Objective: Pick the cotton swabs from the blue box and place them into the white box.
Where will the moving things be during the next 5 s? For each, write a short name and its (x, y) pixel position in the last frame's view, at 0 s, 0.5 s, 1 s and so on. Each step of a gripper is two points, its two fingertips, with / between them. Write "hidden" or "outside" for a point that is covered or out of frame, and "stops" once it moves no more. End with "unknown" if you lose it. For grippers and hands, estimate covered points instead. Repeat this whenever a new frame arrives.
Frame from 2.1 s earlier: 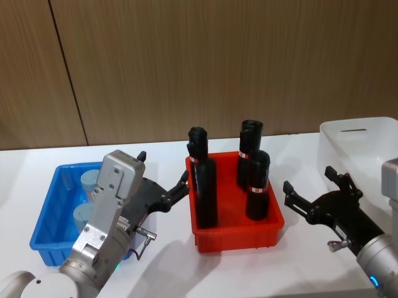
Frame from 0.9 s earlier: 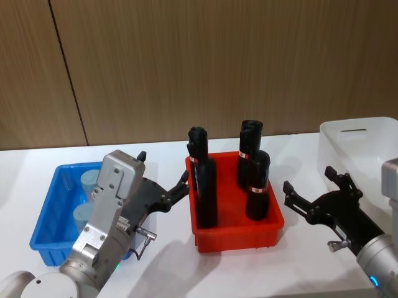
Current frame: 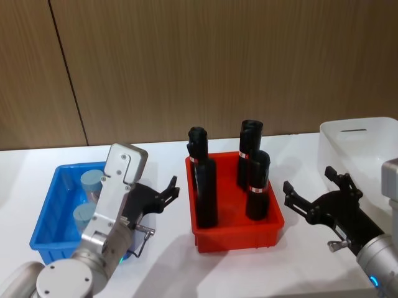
cotton swab jar with blue lid: (89, 223) (89, 223) (89, 223) (89, 223) (89, 223) (89, 223) (89, 223) (90, 222) (93, 214) (104, 191) (136, 169)
robot's left gripper: (133, 169)/(173, 183) (105, 188)/(145, 196) (68, 211)/(109, 214) (44, 220)/(86, 221) (48, 214)/(88, 217) (65, 206)/(102, 212) (74, 207)/(109, 214) (78, 211)/(110, 217) (81, 208)/(104, 213) (91, 178)/(115, 186) (125, 152)/(148, 163)

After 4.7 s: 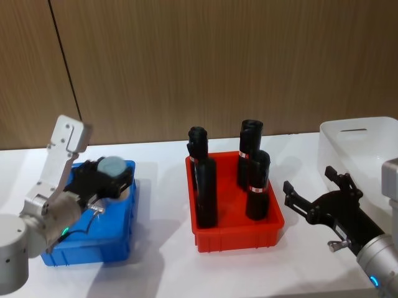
cotton swab jar with blue lid: (114, 179) (150, 163) (188, 155) (218, 150) (228, 148) stops
robot's left gripper: (102, 167)/(126, 175) (142, 146)/(165, 157) (188, 136)/(209, 149) (213, 130)/(233, 144) (222, 128)/(241, 142) (224, 128)/(244, 141) stops
robot's right gripper: (286, 183)/(326, 169) (286, 183)/(326, 169) (286, 183)/(326, 169) (286, 183)/(326, 169) (279, 184)/(318, 168) (263, 185)/(299, 167) (249, 178)/(283, 162) (239, 168)/(272, 152) (225, 168)/(257, 151) (216, 168)/(243, 153) (215, 163)/(234, 153)

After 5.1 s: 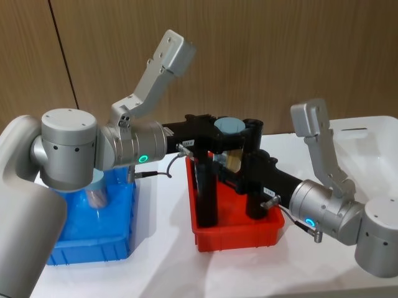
cotton swab jar with blue lid: (229, 145) (229, 142) (244, 141) (282, 143) (320, 144) (368, 147) hidden hidden hidden hidden hidden
robot's left gripper: (225, 126)/(245, 139) (221, 125)/(249, 144) (220, 124)/(249, 144) (220, 124)/(249, 144) (220, 124)/(249, 144) (220, 124)/(249, 144) (220, 124)/(249, 144) (220, 124)/(249, 144) (220, 124)/(249, 144) (217, 126)/(246, 146) (197, 135)/(229, 156)
robot's right gripper: (214, 163)/(233, 152) (212, 159)/(232, 148) (214, 160)/(234, 149) (241, 164)/(261, 155) (291, 160)/(312, 155) (350, 158)/(374, 155) (397, 163)/outside outside outside outside (361, 168)/outside

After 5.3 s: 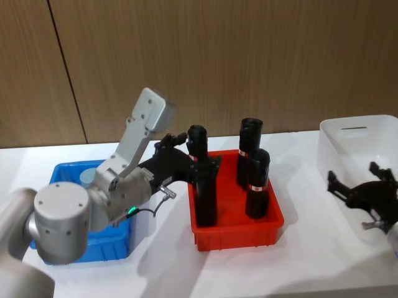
robot's left gripper: (185, 140)/(218, 162) (165, 148)/(201, 169) (146, 157)/(186, 176) (143, 158)/(184, 177) stops
robot's right gripper: (331, 173)/(371, 164) (291, 182)/(331, 168) (286, 183)/(326, 169) (286, 183)/(326, 169) (284, 184)/(322, 170) (278, 178)/(312, 165) (270, 169)/(300, 156) (259, 164)/(287, 150) (251, 161)/(278, 147) (245, 159)/(271, 145) (240, 161)/(260, 150)

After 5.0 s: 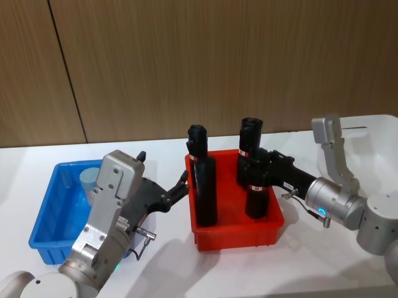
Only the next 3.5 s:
black roll with red and white label: (257, 185) (256, 184) (260, 160) (295, 138) (336, 115) (382, 125) (386, 179) (391, 192)
robot's right gripper: (240, 161)/(260, 150) (241, 160)/(252, 154) (246, 139)/(256, 133) (270, 105)/(281, 99) (321, 88)/(334, 82) (371, 90)/(390, 84) (378, 95)/outside (380, 95)/outside

